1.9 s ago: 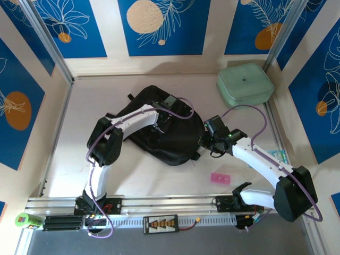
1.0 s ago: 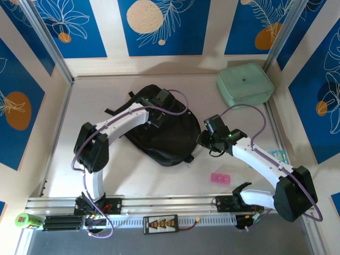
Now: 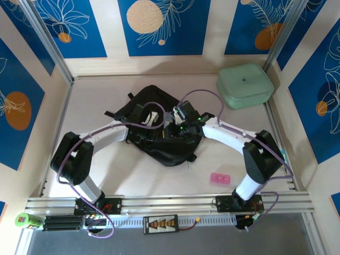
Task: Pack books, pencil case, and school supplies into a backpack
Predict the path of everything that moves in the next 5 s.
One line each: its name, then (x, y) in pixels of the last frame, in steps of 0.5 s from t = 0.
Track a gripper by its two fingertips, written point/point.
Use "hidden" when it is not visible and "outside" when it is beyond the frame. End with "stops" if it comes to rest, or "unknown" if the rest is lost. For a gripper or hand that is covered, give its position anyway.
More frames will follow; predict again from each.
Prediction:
small printed stationery pack: (171, 122) (169, 129) (169, 129) (170, 129) (170, 127) (170, 127) (170, 127) (170, 127) (170, 127) (170, 126) (168, 123)
robot's left gripper: (153, 134)/(155, 134) (154, 134)/(155, 134) (150, 124)/(156, 125) (145, 125)/(156, 130) (146, 124)/(155, 127) (149, 124)/(150, 124) (147, 122)/(147, 122) (148, 121)/(149, 121) (145, 123)/(145, 123) (148, 127)/(148, 127) (149, 128)/(149, 128)
robot's right gripper: (170, 132)/(176, 133) (167, 139)/(173, 139) (167, 140)/(173, 140) (167, 140)/(173, 140) (167, 137)/(173, 138) (168, 137)/(174, 137) (168, 137)/(174, 138) (169, 138)/(176, 137) (172, 138)/(178, 135) (175, 136)/(181, 132) (170, 129)/(176, 125)

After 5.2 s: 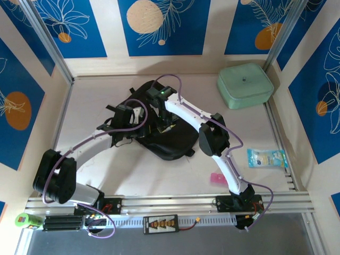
black backpack: (158, 121) (158, 121) (158, 121) (158, 121) (159, 122) (160, 124) (162, 126) stops
robot's left gripper: (149, 129)/(149, 129) (147, 129)/(147, 129) (147, 129)/(147, 129) (147, 128)/(147, 128) (147, 127)/(147, 127) (151, 128)/(152, 128) (152, 118)/(157, 119) (124, 125)/(135, 120) (116, 134)/(128, 127) (117, 134)/(129, 127) (125, 136)/(134, 129)
robot's right gripper: (168, 127)/(174, 123) (162, 124)/(171, 121) (167, 127)/(175, 127) (161, 117)/(162, 117) (168, 120)/(173, 120) (185, 142)/(193, 143) (184, 137)/(193, 137) (154, 122)/(162, 120) (151, 127)/(156, 125) (151, 128)/(155, 126) (153, 123)/(154, 123)

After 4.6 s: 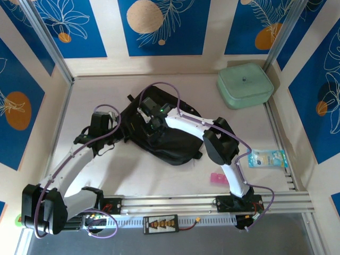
black backpack: (163, 126) (163, 126) (163, 126) (166, 125) (167, 125) (170, 118) stops
robot's left gripper: (118, 134)/(129, 127) (129, 136)/(137, 129) (141, 134)/(145, 129) (147, 132)/(147, 132) (145, 133)/(145, 133) (145, 117)/(145, 117) (126, 102)/(138, 97) (79, 130)/(97, 119) (83, 133)/(102, 127) (95, 126)/(114, 124) (96, 121)/(115, 119)
robot's right gripper: (152, 128)/(153, 127) (154, 121)/(154, 121) (154, 122)/(154, 122) (166, 117)/(166, 117) (185, 102)/(185, 102) (189, 105)/(189, 105) (190, 94)/(205, 97) (236, 108)/(255, 117) (231, 123)/(249, 129) (225, 118)/(243, 122) (225, 117)/(243, 120)

